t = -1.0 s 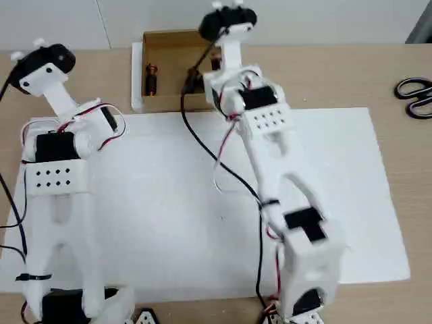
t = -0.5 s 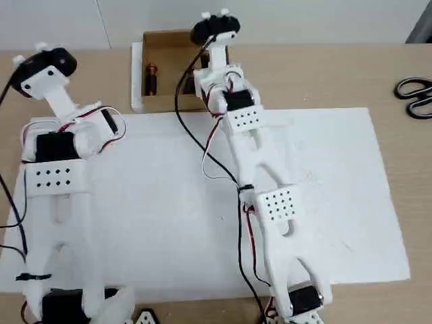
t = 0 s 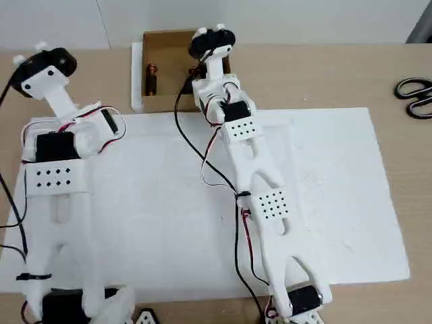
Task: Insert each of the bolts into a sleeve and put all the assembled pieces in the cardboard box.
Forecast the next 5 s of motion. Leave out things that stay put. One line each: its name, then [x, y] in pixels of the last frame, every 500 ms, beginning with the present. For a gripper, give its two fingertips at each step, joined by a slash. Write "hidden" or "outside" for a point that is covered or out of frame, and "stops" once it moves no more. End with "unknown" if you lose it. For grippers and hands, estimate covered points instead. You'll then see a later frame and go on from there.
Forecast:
copper bolt in black sleeve: [198, 76] [177, 80] [162, 81] stops
left gripper: [97, 124]/[101, 121] [98, 129]/[102, 126] [99, 126]/[103, 123] [106, 112]/[110, 109] [106, 112]/[111, 110] [101, 141]/[106, 139] [96, 170]/[101, 169] [97, 188]/[102, 187] [106, 192]/[111, 191] [118, 192]/[123, 192] [124, 199]/[130, 199]
right gripper: [200, 73]/[220, 68] [204, 66]/[224, 61] [211, 53]/[230, 49] [224, 59]/[241, 58] [251, 71]/[267, 70] [280, 88]/[294, 87] [310, 105]/[321, 105] [319, 158]/[327, 159] [314, 197]/[320, 198] [308, 202]/[314, 202] [303, 208]/[308, 208]

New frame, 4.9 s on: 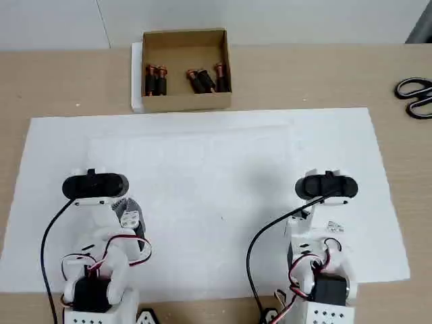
left gripper: [124, 198]/[130, 198] [126, 202]/[131, 202] [113, 209]/[117, 207] [118, 213]/[123, 210] [133, 204]/[138, 203] [134, 200]/[139, 200] stops

